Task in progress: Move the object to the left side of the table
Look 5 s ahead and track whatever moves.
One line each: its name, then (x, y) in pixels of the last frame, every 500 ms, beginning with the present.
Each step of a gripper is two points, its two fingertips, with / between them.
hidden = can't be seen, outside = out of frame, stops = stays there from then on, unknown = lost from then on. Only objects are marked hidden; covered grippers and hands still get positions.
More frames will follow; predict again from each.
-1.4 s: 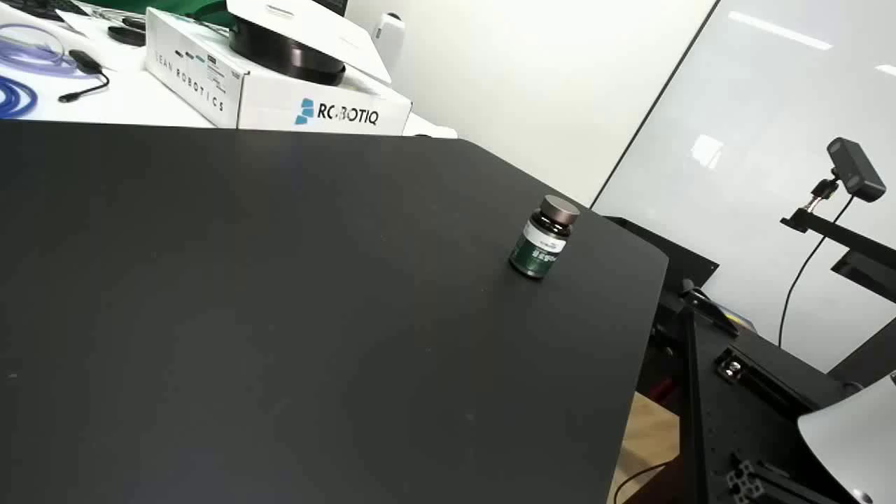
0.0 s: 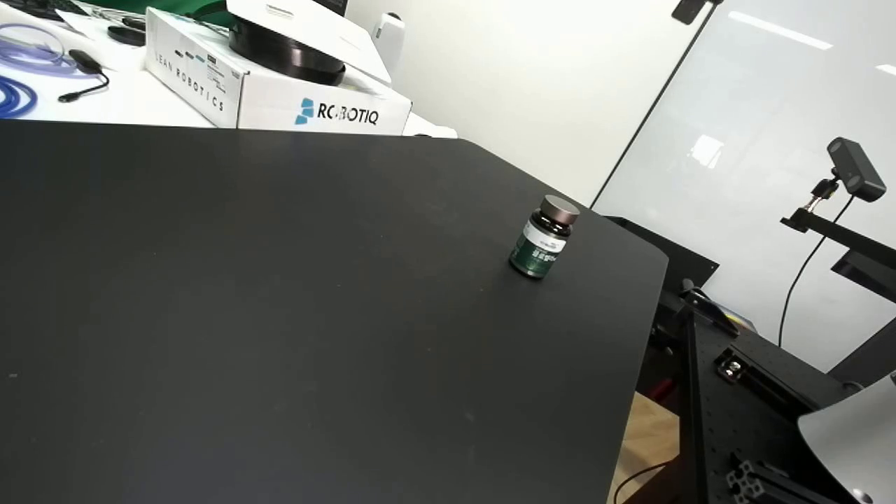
green supplement bottle with brown cap: (543, 237) (543, 237) (543, 237) (543, 237) (543, 237) (543, 237) (543, 237) (543, 237) (545, 232) (563, 195) (561, 167)
black two-finger gripper: (679, 20)/(704, 10) (640, 71)/(656, 68) (612, 109)/(620, 111) (607, 121)/(621, 124) (594, 154)/(621, 156) (573, 174)/(604, 178) (557, 191)/(588, 196) (551, 198)/(576, 203) (549, 199)/(568, 203) (568, 159)/(584, 162) (568, 130)/(582, 132)

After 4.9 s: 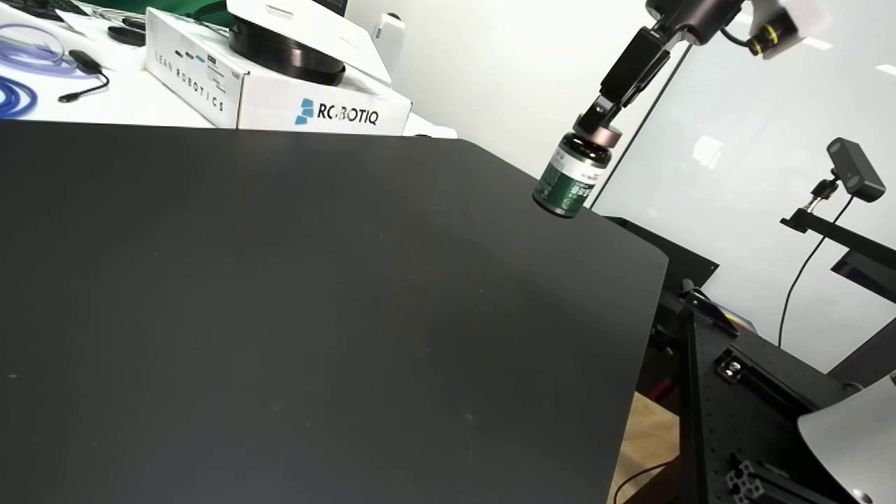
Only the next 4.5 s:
green supplement bottle with brown cap: (575, 168) (525, 166) (510, 175) (452, 162) (395, 149) (346, 147) (314, 167) (300, 174) (291, 178) (291, 178)
black two-finger gripper: (582, 130)/(596, 132) (532, 131)/(546, 132) (515, 139)/(529, 139) (454, 125)/(471, 124) (392, 111)/(414, 110) (339, 109)/(363, 107) (301, 129)/(326, 125) (279, 111)/(310, 103) (266, 101)/(301, 90) outside

